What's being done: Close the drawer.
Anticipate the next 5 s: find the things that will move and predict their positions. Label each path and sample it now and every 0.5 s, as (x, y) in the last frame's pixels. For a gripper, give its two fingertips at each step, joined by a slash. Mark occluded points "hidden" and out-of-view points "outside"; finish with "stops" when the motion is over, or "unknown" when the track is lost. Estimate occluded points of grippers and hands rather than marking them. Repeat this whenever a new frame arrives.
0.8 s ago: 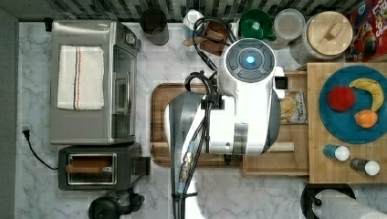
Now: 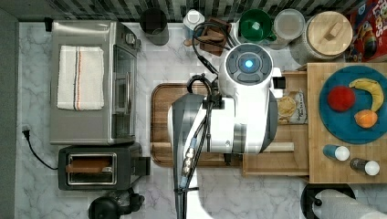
wooden drawer with black handle: (278, 123) (278, 123) (278, 123) (278, 123) (278, 123) (278, 123) (284, 123) (292, 123) (300, 123) (317, 123) (341, 123)
bag of potato chips: (280, 109) (280, 109) (280, 109) (280, 109) (280, 109) (280, 109) (286, 110) (294, 110) (302, 110) hidden hidden
stick of butter: (277, 147) (277, 147) (277, 147) (277, 147) (277, 147) (277, 147) (283, 147) (291, 147) (299, 147) hidden hidden
gripper: (237, 102)/(230, 96) (240, 102)/(216, 93) (233, 110)/(209, 109) (206, 106)/(200, 106) (197, 107)/(192, 107) (211, 116)/(207, 116) (223, 127)/(218, 127) (225, 120)/(221, 121) (240, 121)/(236, 122) (267, 123)/(262, 124) (288, 122)/(284, 123)

